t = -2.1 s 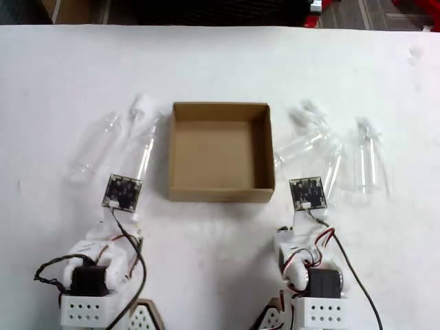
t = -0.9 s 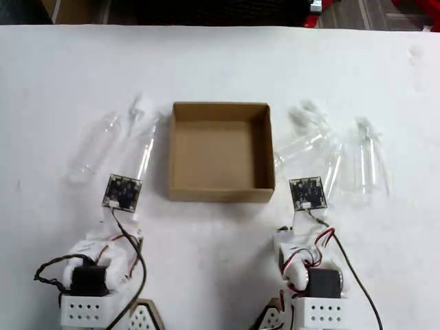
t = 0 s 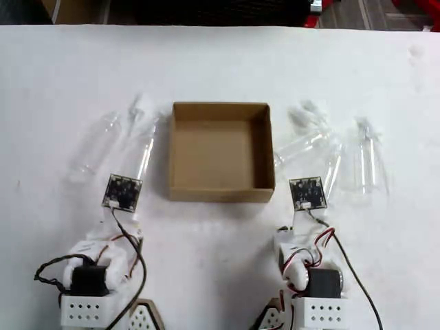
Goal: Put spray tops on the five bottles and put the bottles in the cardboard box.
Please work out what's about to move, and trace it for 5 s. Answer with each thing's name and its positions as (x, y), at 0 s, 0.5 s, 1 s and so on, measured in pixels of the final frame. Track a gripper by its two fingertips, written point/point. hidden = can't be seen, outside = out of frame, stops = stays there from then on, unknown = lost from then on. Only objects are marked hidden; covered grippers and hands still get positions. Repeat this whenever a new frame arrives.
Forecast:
left gripper: (124, 216)/(129, 217) (124, 216)/(129, 217) (124, 216)/(129, 217) (124, 216)/(129, 217) (124, 216)/(129, 217) (124, 216)/(129, 217) (119, 209)/(124, 210) (90, 181)/(95, 182) (55, 172)/(60, 174) (69, 162)/(74, 164) (80, 143)/(87, 145)

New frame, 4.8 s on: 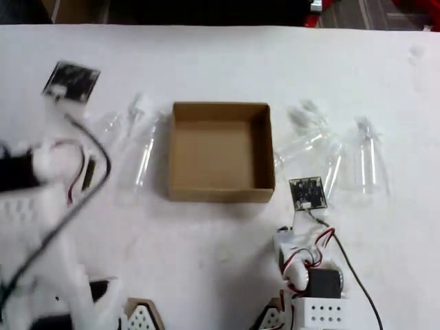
clear plastic bottle: (96, 147) (96, 147) (96, 147) (96, 147) (96, 147) (96, 147) (96, 146) hidden hidden hidden (128, 129)
left gripper: (77, 155)/(82, 157) (84, 124)/(94, 127) (104, 107)/(128, 111) (103, 110)/(126, 118) (104, 118)/(127, 126) (107, 119)/(122, 126) (108, 115)/(120, 122) (111, 109)/(124, 115) (116, 120)/(130, 127) (123, 132)/(140, 140) (127, 110)/(147, 118)

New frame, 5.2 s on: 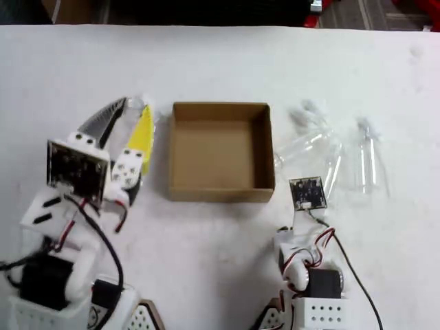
clear plastic bottle: (128, 129) (161, 110) (193, 91) (194, 104) (194, 117) (194, 119) (194, 119) (196, 123) stops
left gripper: (127, 97)/(148, 105) (160, 78)/(178, 85) (192, 60)/(209, 65) (192, 75)/(208, 79) (191, 90)/(207, 93) (190, 88)/(206, 92) (187, 86)/(206, 89) (185, 79)/(200, 81) (155, 73)/(169, 74) (108, 111)/(122, 110) (117, 129)/(131, 132)

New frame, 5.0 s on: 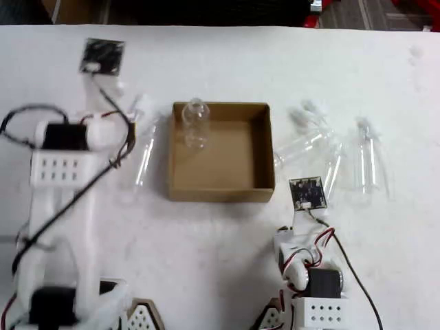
clear plastic bottle: (140, 157) (140, 157) (140, 157) (140, 157) (140, 157) (139, 157) (138, 156) (137, 155) (120, 151) (74, 159) (65, 222)
left gripper: (117, 129)/(131, 132) (120, 129)/(133, 133) (131, 122)/(144, 126) (140, 129)/(159, 133) (142, 127)/(162, 131) (144, 126)/(164, 130) (144, 121)/(161, 125) (143, 113)/(155, 115) (141, 110)/(151, 113) (84, 98)/(94, 102) (41, 192)/(53, 198)

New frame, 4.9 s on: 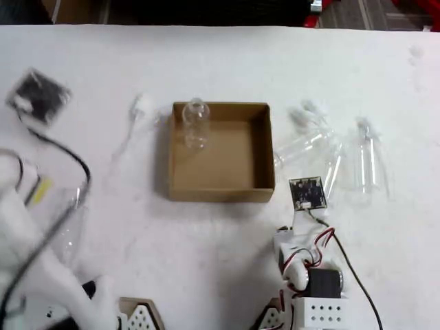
clear plastic bottle: (63, 222) (71, 220) (71, 221) (71, 221) (77, 217) (83, 213) (67, 167) (103, 142) (186, 171) (224, 181) (233, 186)
left gripper: (37, 181)/(49, 187) (58, 236)/(70, 243) (58, 244)/(75, 252) (57, 252)/(80, 260) (62, 250)/(80, 259) (67, 249)/(79, 259) (41, 208)/(52, 218) (66, 169)/(75, 182) (139, 174)/(140, 197) (182, 182)/(183, 203) (195, 188)/(194, 208)
right gripper: (297, 220)/(302, 220) (297, 220)/(302, 220) (297, 220)/(302, 220) (297, 220)/(302, 220) (297, 220)/(302, 220) (297, 220)/(302, 220) (297, 220)/(302, 220) (289, 202)/(306, 200) (306, 162)/(326, 160) (290, 162)/(298, 157) (265, 151)/(270, 147)

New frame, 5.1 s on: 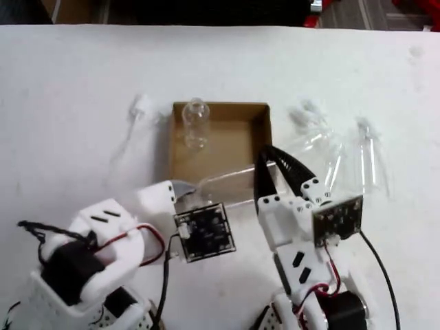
clear plastic bottle: (234, 187) (223, 175) (225, 173) (236, 175) (236, 167) hidden hidden hidden hidden (192, 164) (191, 164)
left gripper: (197, 188)/(196, 208) (194, 181)/(202, 202) (201, 179)/(213, 199) (212, 179)/(223, 201) (211, 176)/(224, 195) (213, 170)/(225, 186) (207, 145)/(219, 157) (197, 148)/(209, 157) (194, 160)/(206, 169) (189, 158)/(209, 168) (191, 137)/(215, 148)
right gripper: (261, 149)/(267, 145) (255, 154)/(261, 152) (259, 154)/(265, 152) (276, 146)/(282, 145) (298, 140)/(304, 140) (283, 146)/(289, 145) (280, 153)/(286, 153) (285, 156)/(291, 156) stops

